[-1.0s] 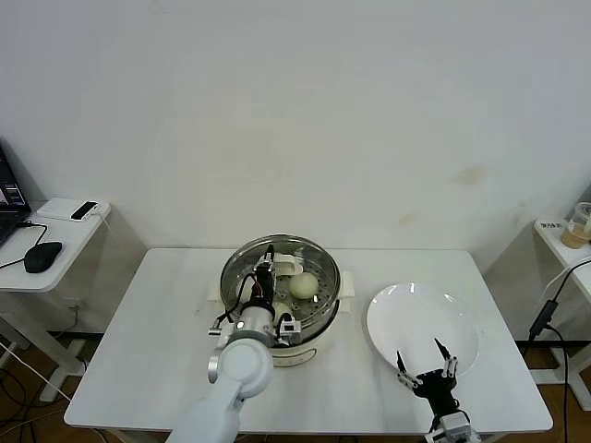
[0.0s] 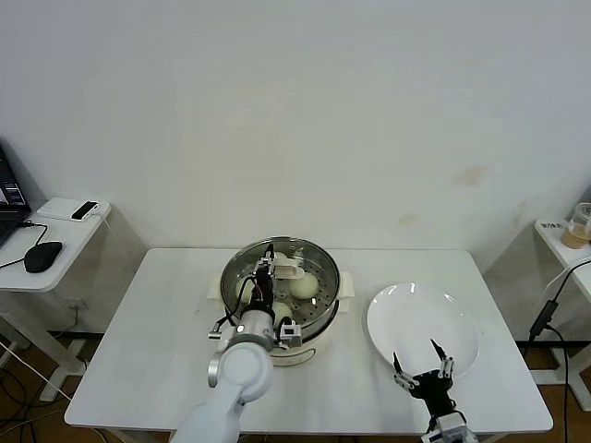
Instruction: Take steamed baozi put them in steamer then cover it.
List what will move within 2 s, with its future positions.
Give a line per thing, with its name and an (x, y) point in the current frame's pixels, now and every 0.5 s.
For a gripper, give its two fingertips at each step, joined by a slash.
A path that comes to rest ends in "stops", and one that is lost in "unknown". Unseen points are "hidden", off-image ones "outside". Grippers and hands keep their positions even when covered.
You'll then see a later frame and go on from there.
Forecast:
robot's left gripper: (272, 246)/(273, 255) (270, 246)/(275, 271) (229, 264)/(254, 289) (158, 322)/(203, 328) (131, 354)/(175, 348)

